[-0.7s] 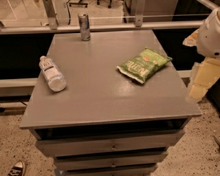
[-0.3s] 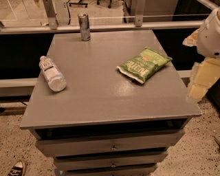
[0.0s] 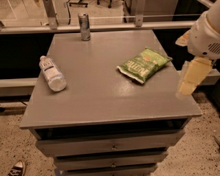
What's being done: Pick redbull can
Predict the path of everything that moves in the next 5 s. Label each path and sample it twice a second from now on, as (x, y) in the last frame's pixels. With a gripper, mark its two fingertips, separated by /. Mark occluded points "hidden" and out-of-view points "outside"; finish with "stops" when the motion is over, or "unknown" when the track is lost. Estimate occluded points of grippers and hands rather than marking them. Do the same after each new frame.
robot gripper: (180, 97)/(179, 90) (154, 79)/(153, 73) (138, 67)/(139, 62) (129, 59)/(130, 55) (117, 53)/(118, 48) (104, 47)/(105, 42) (92, 44)/(94, 40) (81, 42)/(84, 37) (78, 40)/(81, 35) (76, 36)/(80, 32) (78, 31)/(80, 28)

